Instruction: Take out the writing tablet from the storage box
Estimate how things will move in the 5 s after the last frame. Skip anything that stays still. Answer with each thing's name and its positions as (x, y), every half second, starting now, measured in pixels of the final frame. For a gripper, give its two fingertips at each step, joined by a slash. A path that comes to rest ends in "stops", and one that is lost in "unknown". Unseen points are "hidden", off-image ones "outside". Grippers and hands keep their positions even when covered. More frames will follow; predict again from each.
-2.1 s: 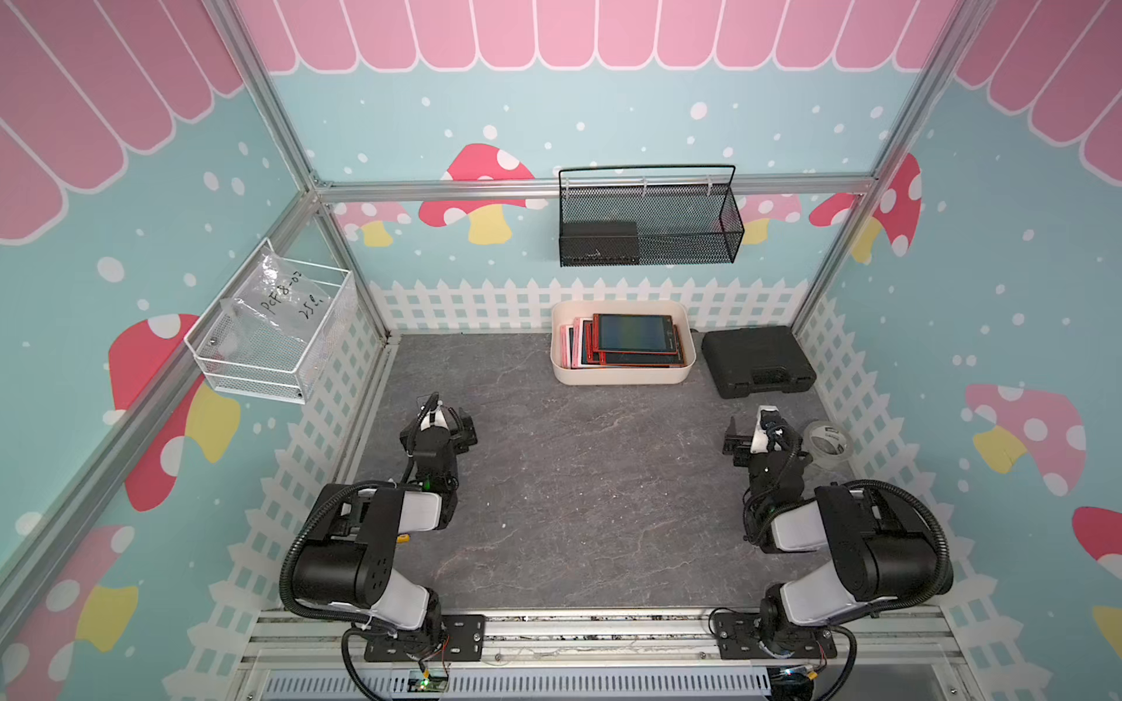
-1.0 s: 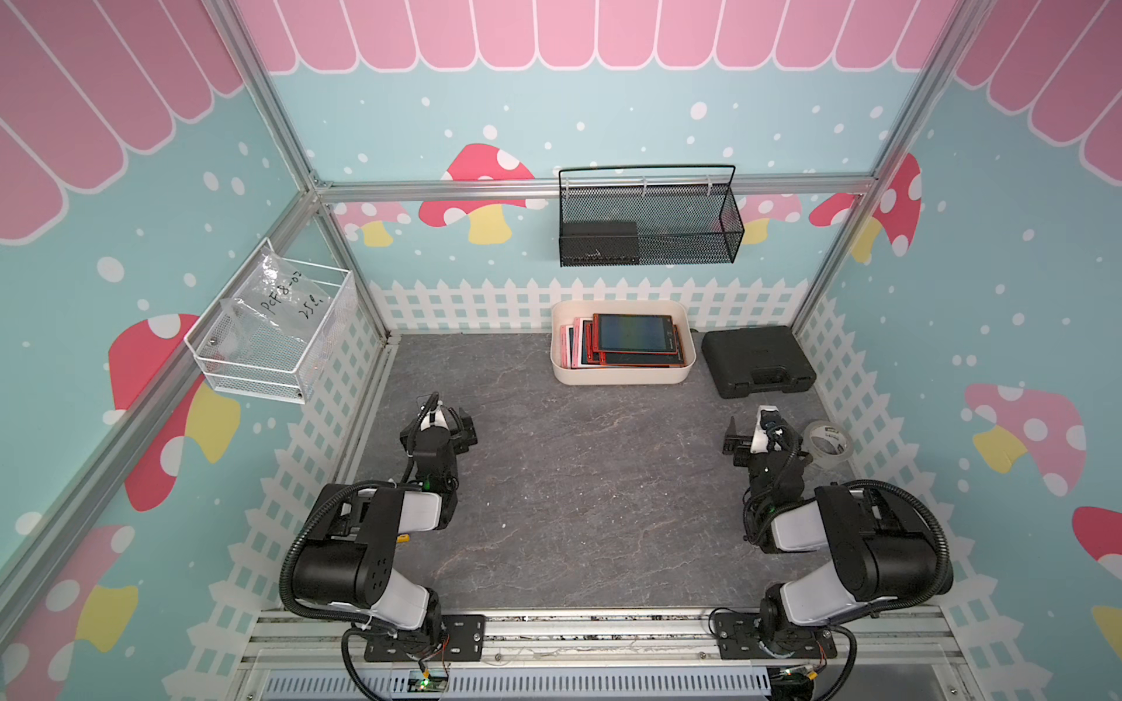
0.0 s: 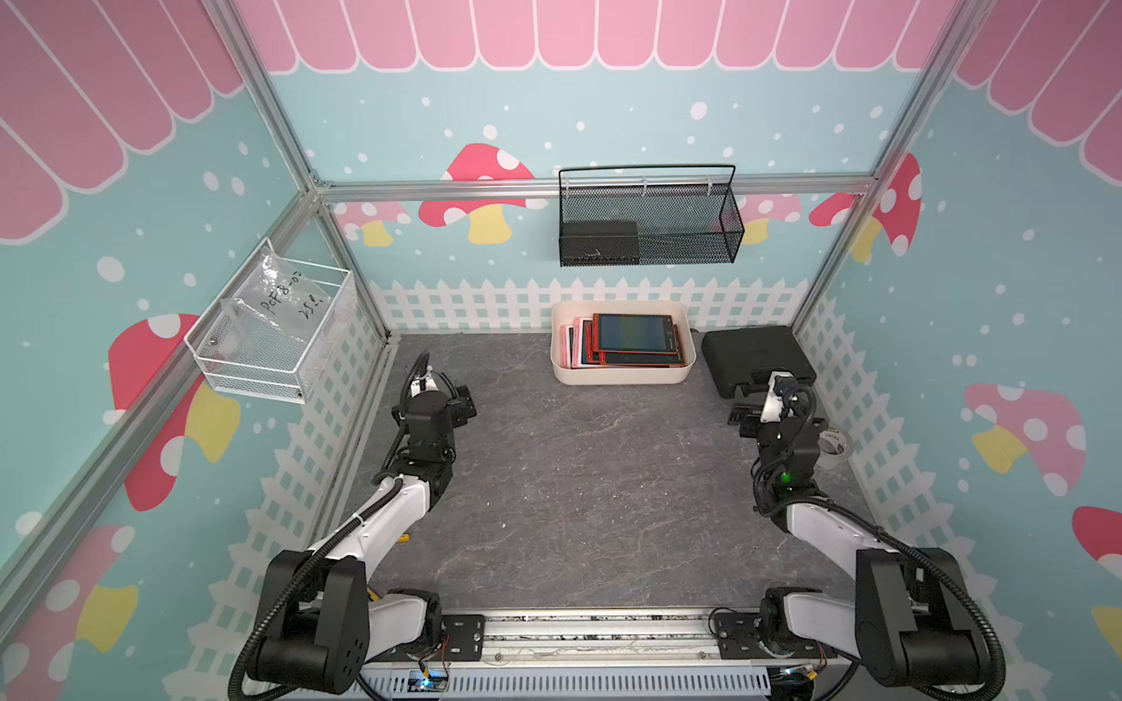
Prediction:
cream storage box: (622, 343) (622, 343) (622, 343) (622, 343) (622, 343) (622, 343) (622, 343) (622, 343) (625, 352) (636, 376) (652, 407)
red-framed writing tablet: (633, 333) (633, 333) (633, 333) (633, 333) (633, 333) (633, 333) (633, 333) (633, 334) (637, 344) (648, 369) (663, 401)
robot's left gripper: (413, 396)/(457, 383) (441, 394)/(482, 382) (457, 413)/(497, 402) (463, 418)/(500, 406) (460, 425)/(494, 412) (457, 426)/(492, 412) (459, 425)/(493, 412) (460, 424)/(494, 410) (465, 424)/(498, 410) (468, 424)/(500, 410) (492, 411)/(521, 400)
robot's right gripper: (741, 388)/(789, 392) (692, 352)/(731, 346) (665, 365)/(694, 348) (654, 374)/(679, 354) (642, 365)/(665, 344) (642, 372)/(664, 351) (642, 373)/(663, 351) (636, 382)/(656, 362) (633, 395)/(649, 379) (647, 430)/(664, 418) (657, 468)/(677, 461)

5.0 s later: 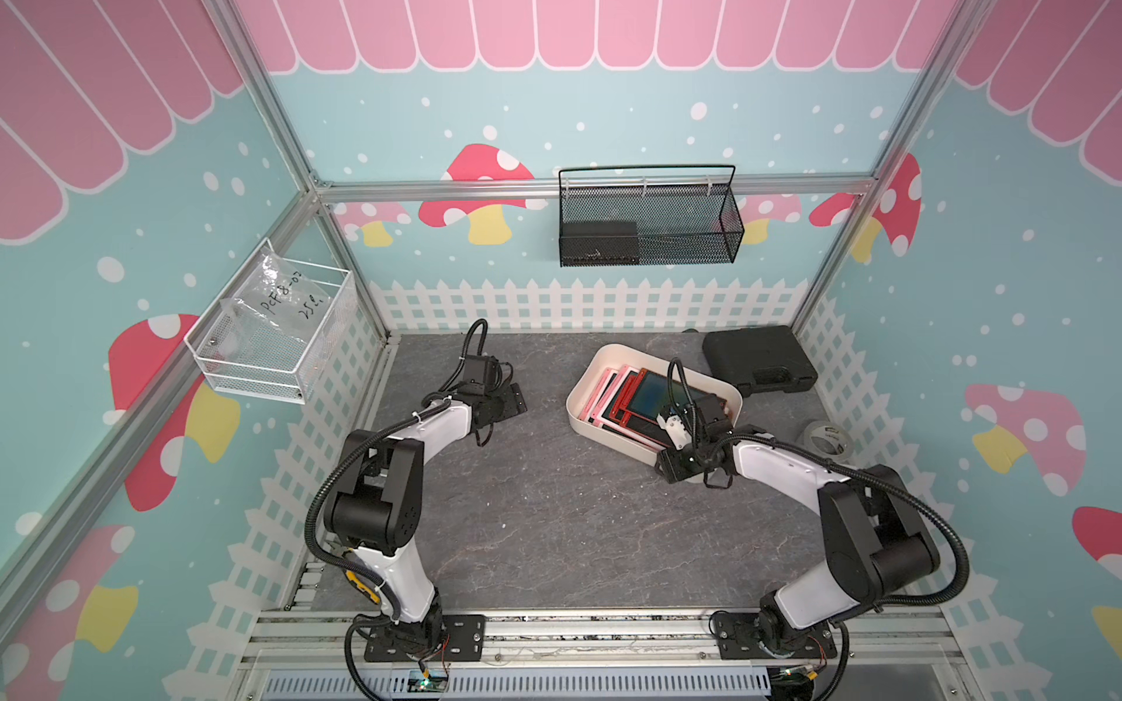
cream storage box: (652, 407) (657, 424) (668, 427) (679, 430) (683, 432) (684, 433) (693, 449) (705, 467) (721, 480) (734, 480) (737, 480)
red-framed writing tablet: (663, 401) (668, 414) (683, 418) (696, 422) (698, 422) (699, 422) (708, 438) (716, 454) (726, 464) (734, 464) (737, 464)
robot's left gripper: (492, 411)/(521, 400) (527, 388)/(556, 380) (555, 391)/(582, 386) (570, 404)/(598, 403) (567, 408)/(595, 407) (573, 410)/(600, 409) (581, 423)/(608, 424) (592, 452)/(620, 457) (597, 475)/(626, 481) (609, 476)/(639, 483) (622, 446)/(652, 452)
robot's right gripper: (657, 468)/(677, 461) (663, 451)/(697, 444) (688, 403)/(726, 405) (714, 397)/(750, 407) (741, 408)/(772, 417) (752, 429)/(773, 435) (757, 446)/(770, 451) (765, 470)/(785, 478) (766, 462)/(800, 477) (754, 445)/(789, 460) (762, 428)/(798, 443)

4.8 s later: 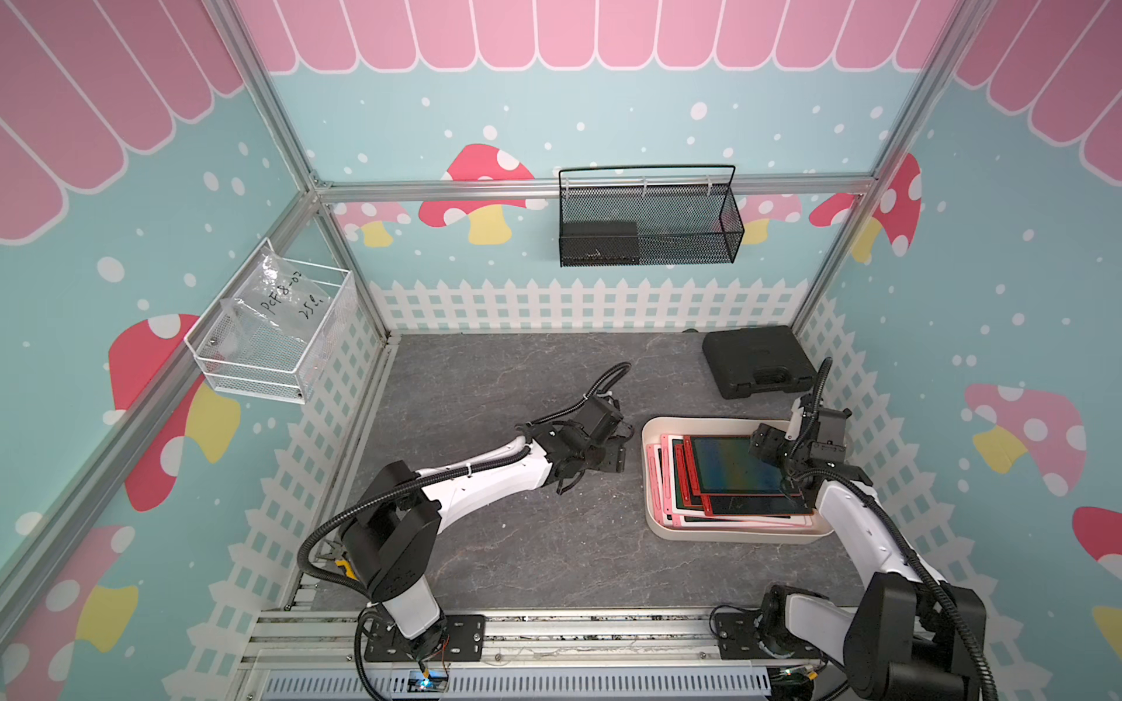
robot's left gripper: (592, 448)/(623, 452) (672, 455)/(701, 462) (684, 468)/(712, 476) (688, 471)/(715, 479) (689, 469)/(718, 476) (689, 469)/(718, 475) (698, 470)/(725, 471) (699, 471)/(724, 471) (700, 473)/(723, 473) (702, 473)/(721, 473) (702, 467)/(715, 465)
robot's right gripper: (755, 436)/(791, 450) (775, 427)/(810, 443) (786, 429)/(821, 447) (793, 437)/(829, 457) (785, 441)/(819, 461) (783, 439)/(815, 458) stops

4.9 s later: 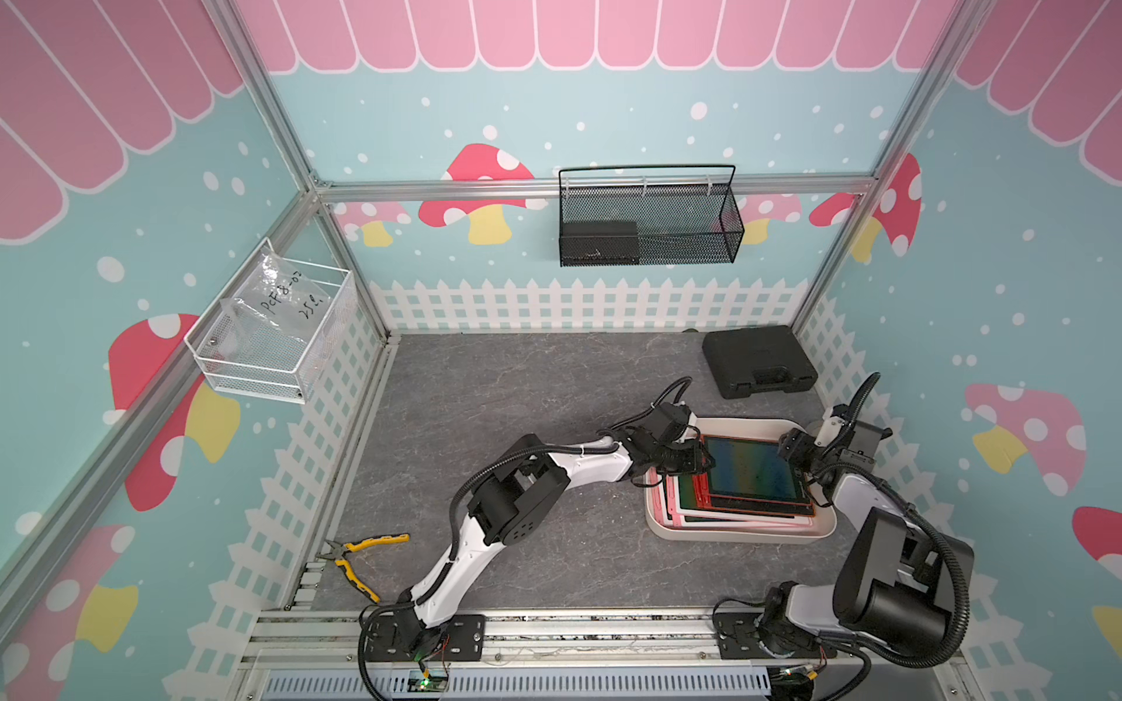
cream storage box: (740, 480) (740, 480) (740, 480) (728, 480) (719, 480) stops
red-framed writing tablet: (754, 470) (754, 470) (754, 470) (749, 470) (745, 470) (740, 467) (723, 450) (694, 419) (664, 387) (643, 387) (605, 383)
robot's left gripper: (702, 467)/(716, 465) (702, 467)/(712, 465) (704, 467)/(711, 465) (709, 462)/(715, 460) (728, 470)/(734, 469) (722, 472)/(725, 471) (707, 453)/(710, 453) (691, 439)/(693, 439) (652, 396)/(654, 395) (638, 401)/(640, 400) (592, 382)/(594, 381)
robot's right gripper: (781, 439)/(809, 454) (782, 439)/(810, 454) (784, 440)/(810, 454) (786, 440)/(811, 455) (768, 444)/(791, 458) (769, 445)/(795, 461) (775, 436)/(802, 452) (769, 431)/(789, 441) (730, 452)/(737, 458) (697, 424)/(707, 429) (641, 421)/(648, 426)

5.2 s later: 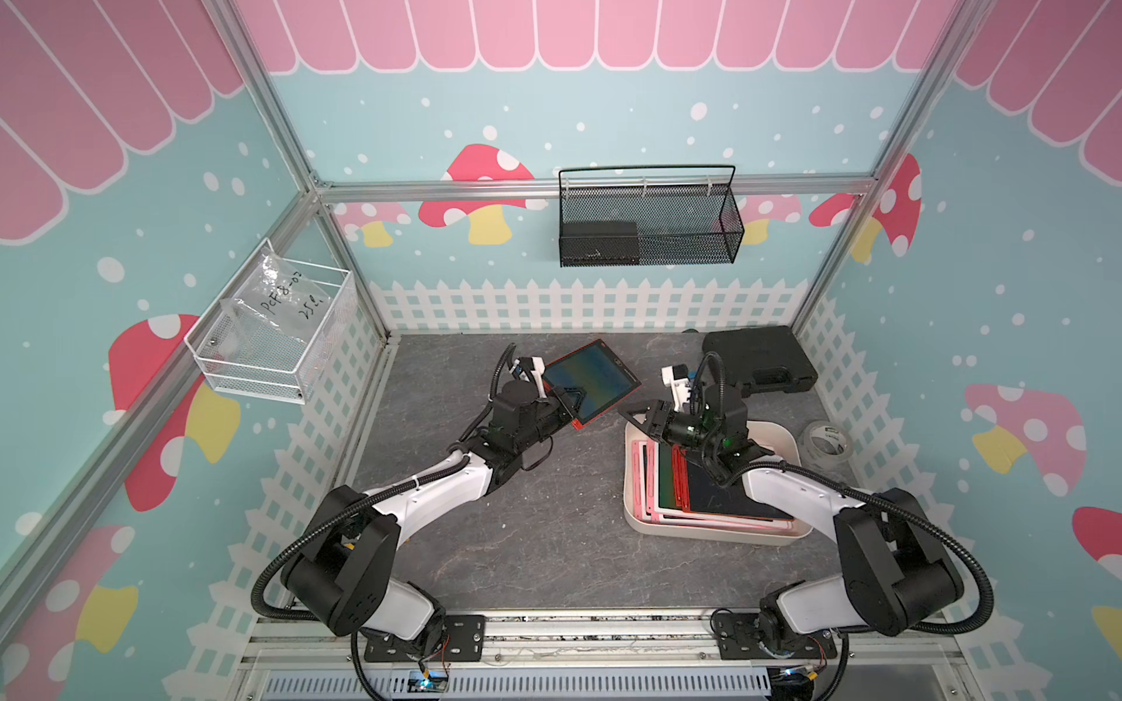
red-framed writing tablet: (589, 380) (570, 375) (573, 377) (573, 374) (564, 367) (556, 365) (557, 368) (533, 361) (497, 370) (487, 381) (488, 388)
robot's left gripper: (584, 392)/(586, 390) (566, 388)/(567, 387) (568, 389)/(569, 388) (569, 389)/(570, 387) (562, 385)/(563, 383) (554, 405)/(559, 398) (523, 412)/(529, 403) (480, 415)/(489, 405) (454, 438)/(468, 428) (451, 448)/(466, 438) (450, 448)/(466, 437)
robot's right gripper: (622, 408)/(627, 412) (603, 406)/(608, 412) (594, 396)/(598, 401) (587, 393)/(588, 397) (580, 385)/(581, 387) (574, 381)/(575, 382) (572, 378)/(573, 379) (550, 370)/(550, 370) (507, 372)/(508, 373) (504, 388)/(504, 388) (503, 393)/(508, 397)

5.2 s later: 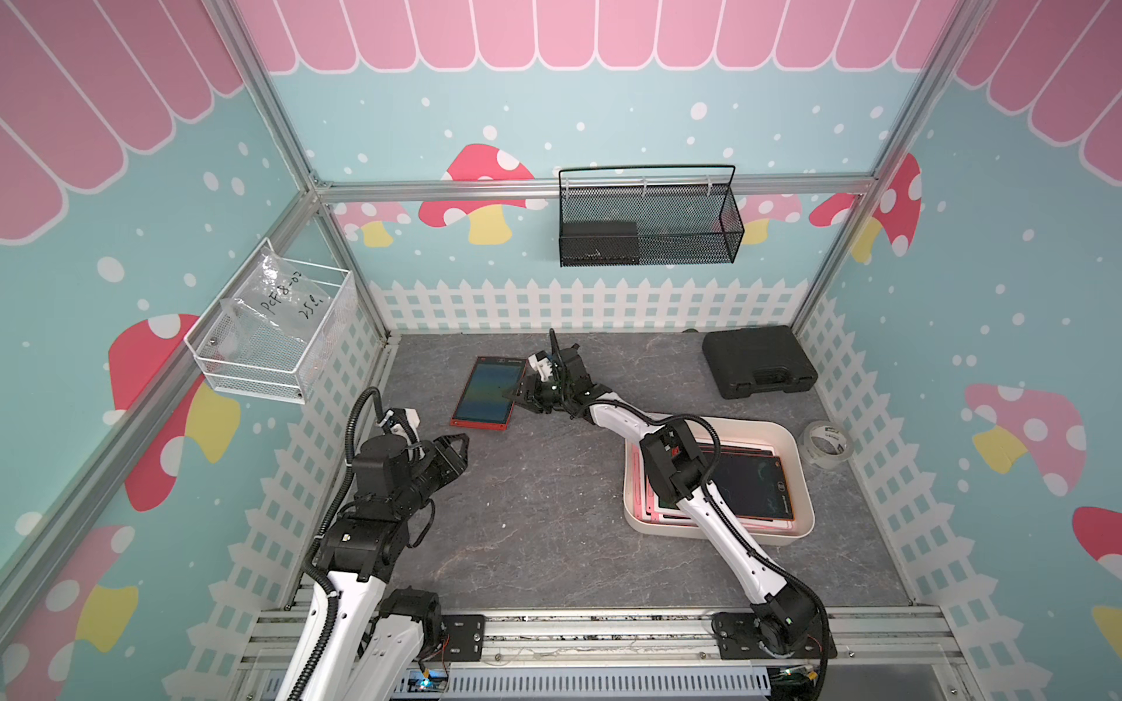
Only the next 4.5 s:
robot's left gripper: (450, 448)/(466, 438) (454, 453)/(470, 442) (456, 455)/(472, 445) (490, 455)/(507, 446) (586, 431)/(608, 430) (660, 444)/(681, 448) (668, 463)/(689, 467) (678, 470)/(698, 474) stops
robot's right gripper: (503, 392)/(510, 398) (500, 372)/(520, 385) (513, 373)/(542, 378) (583, 340)/(625, 336) (698, 400)/(747, 405) (752, 433)/(801, 449) (749, 443)/(792, 462) stops

